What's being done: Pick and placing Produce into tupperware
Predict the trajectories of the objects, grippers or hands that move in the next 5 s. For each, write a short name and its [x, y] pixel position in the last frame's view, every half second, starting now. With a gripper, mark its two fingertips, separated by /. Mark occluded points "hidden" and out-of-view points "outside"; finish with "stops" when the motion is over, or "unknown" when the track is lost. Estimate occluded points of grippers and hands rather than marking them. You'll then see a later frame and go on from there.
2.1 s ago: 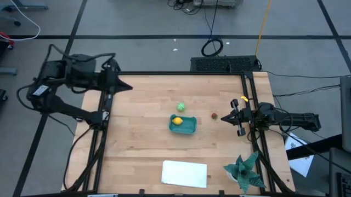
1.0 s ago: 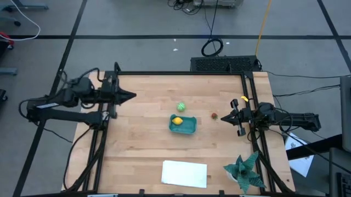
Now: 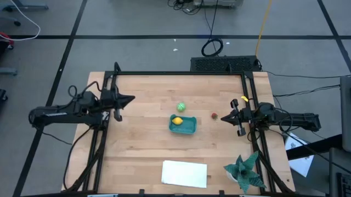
robot's left gripper: [135, 97]/[135, 97] [139, 102]/[139, 102] [140, 104]/[140, 104] [140, 104]/[140, 104] [140, 106]/[140, 107] stops
robot's right gripper: [221, 119]/[221, 119] [221, 119]/[221, 119] [221, 119]/[221, 119] [221, 119]/[221, 119] [219, 115]/[219, 115] [215, 109]/[215, 109] [207, 105]/[207, 105] [197, 97]/[197, 97] [190, 90]/[190, 90] [185, 84]/[185, 84] [181, 85]/[181, 85]

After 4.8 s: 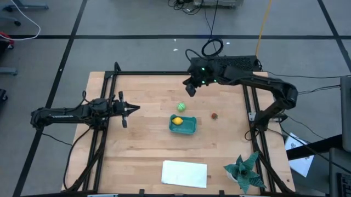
robot's right gripper: [183, 83]/[183, 83] [179, 89]/[179, 89] [180, 92]/[180, 92] [181, 93]/[182, 93] [180, 101]/[182, 99] [180, 104]/[187, 96] [178, 105]/[185, 98] [178, 109]/[185, 102] [177, 109]/[184, 103] stops

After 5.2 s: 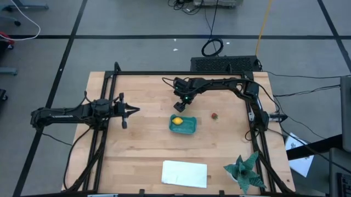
green toy cabbage: hidden hidden hidden hidden [177, 94] [179, 95] [183, 98] [186, 103] [189, 108] [190, 112] [189, 115]
robot's right gripper: [178, 111]/[183, 106] [177, 109]/[181, 105] [175, 107]/[179, 102] [173, 105]/[176, 99] [174, 98]/[176, 92] [178, 100]/[179, 93] [184, 102]/[185, 95] [189, 103]/[189, 96] [187, 112]/[187, 105] [188, 116]/[188, 110] [187, 119]/[188, 113]

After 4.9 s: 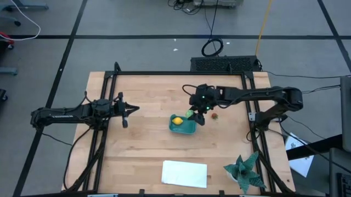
green toy cabbage: [190, 114] [188, 118] [186, 120] [188, 121] stops
robot's right gripper: [188, 119]/[188, 112] [186, 122]/[187, 116] [185, 124]/[186, 117] [187, 125]/[186, 119] stops

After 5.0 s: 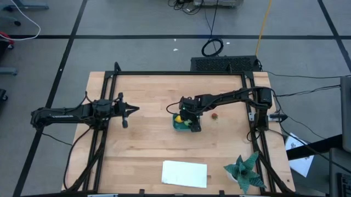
robot's right gripper: [188, 127]/[187, 119] [188, 127]/[186, 119] [188, 127]/[187, 119] [188, 127]/[187, 118] [186, 125]/[184, 116] [188, 121]/[187, 111] [186, 109]/[186, 103] [190, 104]/[190, 104] [192, 108]/[192, 108] stops

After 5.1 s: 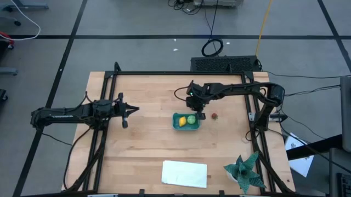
robot's right gripper: [191, 110]/[191, 110] [192, 112]/[192, 112] [191, 111]/[191, 111] [190, 109]/[190, 109] [190, 103]/[190, 103] [193, 98]/[193, 98] [193, 96]/[193, 96] [201, 93]/[201, 93] [213, 97]/[213, 97] [217, 98]/[217, 98] [218, 98]/[218, 98]

